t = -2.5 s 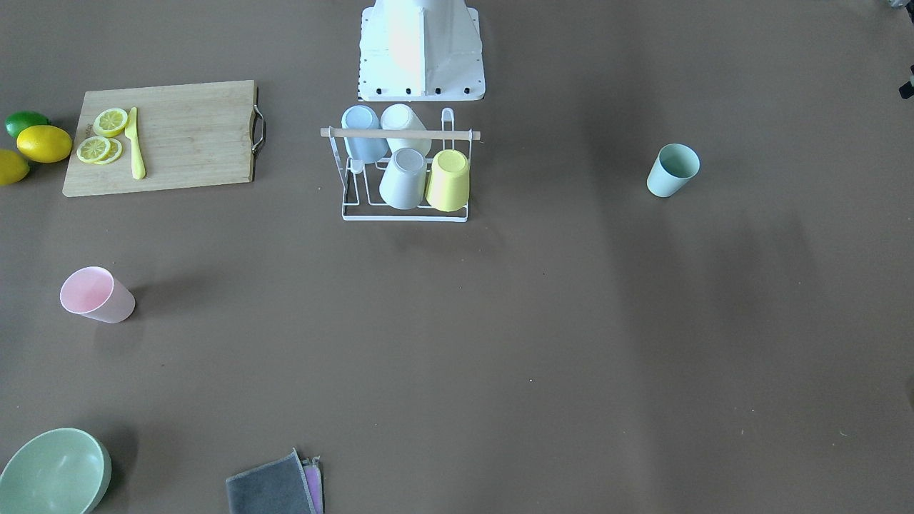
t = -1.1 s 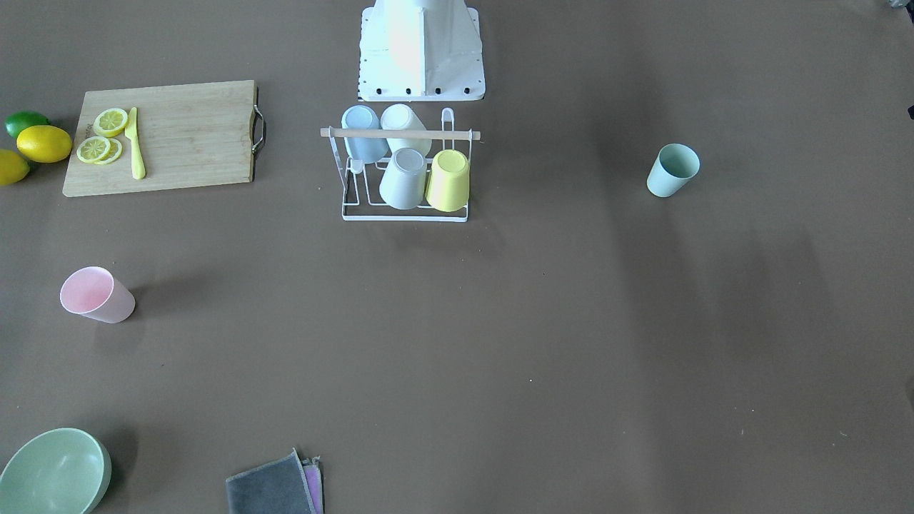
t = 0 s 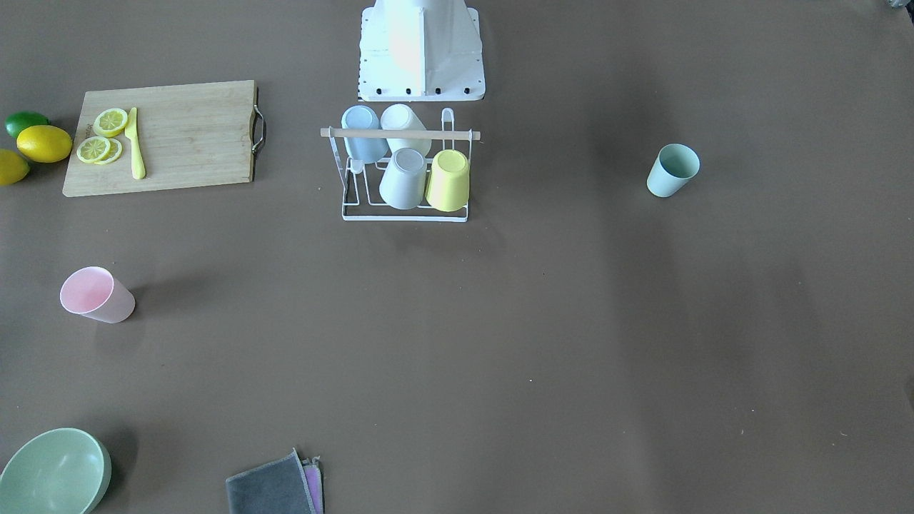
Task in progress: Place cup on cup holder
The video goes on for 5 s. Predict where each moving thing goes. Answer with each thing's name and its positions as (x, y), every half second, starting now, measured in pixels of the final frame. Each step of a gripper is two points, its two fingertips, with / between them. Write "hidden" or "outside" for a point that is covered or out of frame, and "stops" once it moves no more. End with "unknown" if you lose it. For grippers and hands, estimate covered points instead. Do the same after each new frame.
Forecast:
robot's left gripper: outside outside/(898, 142) (895, 187)/(835, 168) (840, 185)/(777, 163) (760, 173)/(711, 145) (704, 162)/(669, 131) (676, 161)/(649, 127) (670, 178)/(653, 139) (666, 180)/(651, 140) (671, 185)/(657, 146) (676, 189)/(662, 150)
robot's right gripper: outside outside (49, 236)/outside (83, 235)/(15, 267) (116, 268)/(57, 310) (153, 284)/(104, 328) (143, 283)/(98, 328) (137, 280)/(93, 324) (138, 279)/(99, 325) (135, 278)/(98, 324) (129, 278)/(96, 325)

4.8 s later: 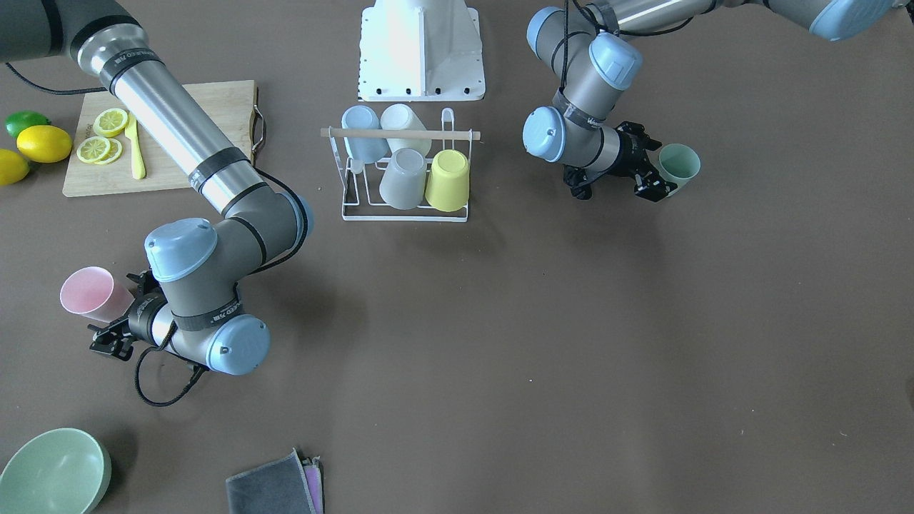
pink cup: (96, 294) (96, 294) (96, 294) (96, 294) (94, 294) (87, 295) (86, 297) (102, 303) (118, 309) (164, 304) (236, 291)
mint green cup: (674, 170) (677, 169) (679, 168) (679, 168) (680, 168) (682, 167) (686, 165) (692, 163) (698, 161) (705, 169) (712, 185)
robot's left gripper: (673, 186)/(659, 148) (680, 190)/(666, 152) (686, 191)/(673, 153) (686, 191)/(673, 153) (688, 193)/(675, 155) (689, 192)/(676, 154) (692, 191)/(679, 153) (694, 189)/(682, 154) (703, 182)/(692, 154) (729, 186)/(714, 158) (733, 205)/(714, 177)
robot's right gripper: (131, 278)/(97, 325) (128, 278)/(96, 325) (125, 278)/(94, 326) (120, 279)/(90, 328) (117, 276)/(87, 325) (111, 275)/(81, 323) (98, 277)/(76, 314) (83, 278)/(60, 318) (110, 281)/(83, 321) (183, 288)/(153, 327) (250, 270)/(221, 312)

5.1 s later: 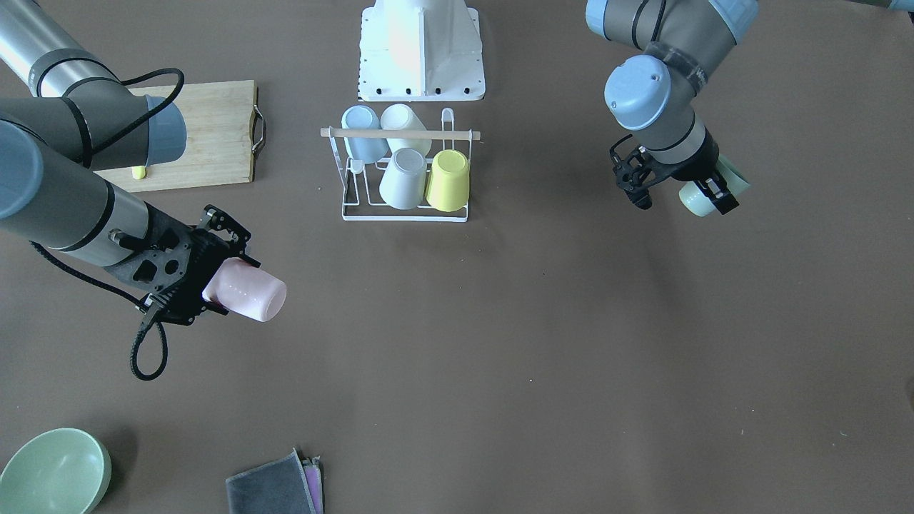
pink cup: (244, 290) (236, 281) (227, 273) (259, 246) (296, 216) (315, 186) (330, 163) (337, 158) (343, 152) stops
mint green cup: (713, 187) (706, 185) (700, 183) (668, 198) (635, 211) (625, 194) (609, 169) (578, 122) (547, 75) (517, 72) (487, 79)
robot's left gripper: (730, 206)/(711, 178) (717, 206)/(698, 178) (716, 203)/(697, 176) (685, 228)/(668, 201) (638, 240)/(623, 214) (622, 223)/(606, 202) (616, 200)/(594, 180) (576, 149)/(556, 127) (538, 94)/(523, 68) (490, 84)/(478, 53) (457, 110)/(447, 79)
robot's right gripper: (254, 267)/(226, 309) (259, 235)/(236, 280) (241, 246)/(216, 292) (265, 243)/(237, 289) (313, 191)/(289, 233) (334, 156)/(312, 197) (343, 146)/(323, 184) (351, 140)/(331, 176) stops

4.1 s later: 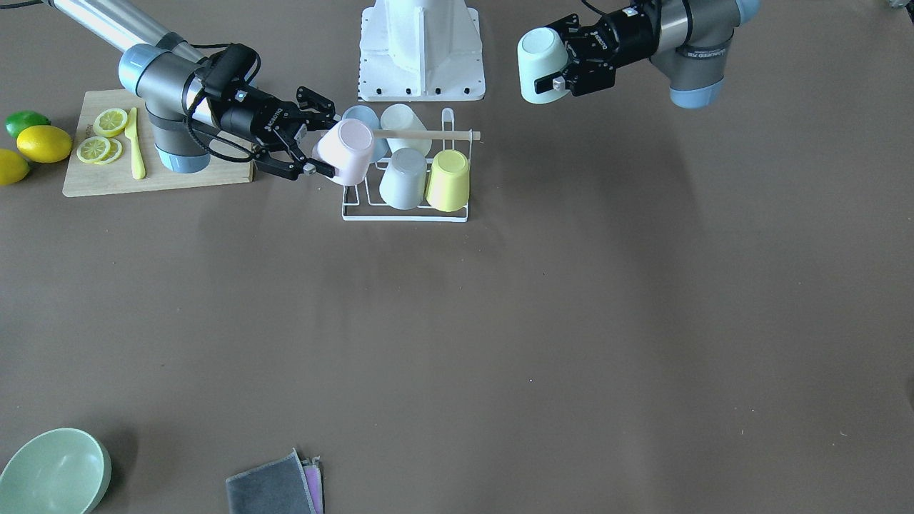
pink cup: (344, 151) (345, 152) (346, 152) (347, 153) (350, 159) (353, 165) (355, 172) (358, 179) stops
mint green cup: (541, 66) (511, 73) (481, 81) (452, 88) (451, 91) (450, 93) (447, 95) (445, 98) (445, 106) (446, 117) (447, 129)
robot's left gripper: (531, 88)/(516, 61) (482, 89)/(470, 58) (452, 113)/(443, 82) (438, 109)/(431, 77) (436, 109)/(429, 78) (436, 114)/(429, 83) (433, 117)/(426, 86) (431, 119)/(424, 88) (431, 120)/(424, 84) stops
robot's right gripper: (356, 138)/(336, 172) (356, 139)/(337, 173) (356, 139)/(337, 173) (357, 140)/(337, 173) (360, 138)/(341, 172) (361, 131)/(338, 174) (350, 129)/(325, 175) (276, 132)/(255, 179) (141, 152)/(114, 208) (27, 183)/outside outside

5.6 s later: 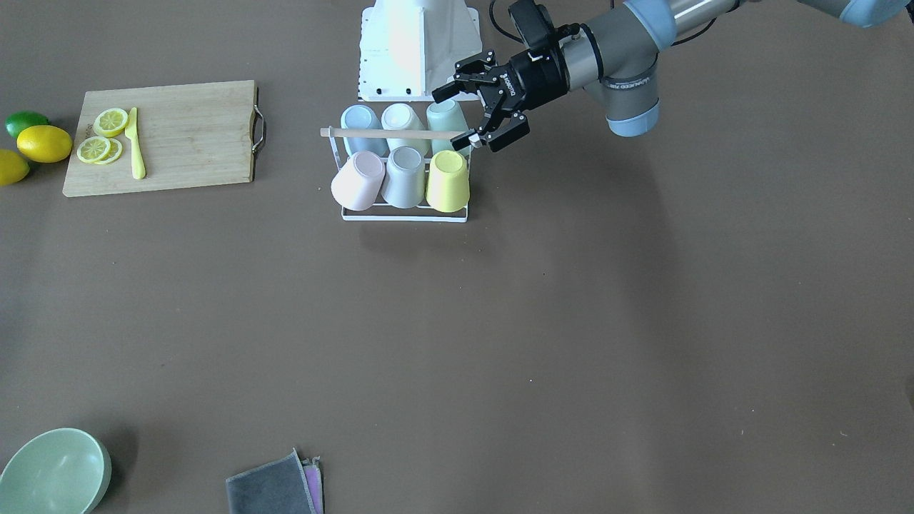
robot's left gripper: (449, 146)/(432, 103) (510, 208)/(481, 166) (596, 237)/(557, 204) (701, 226)/(654, 201) (823, 190)/(771, 176) outside/(874, 140) outside/(891, 135) outside/(899, 127) outside/(913, 123) stops

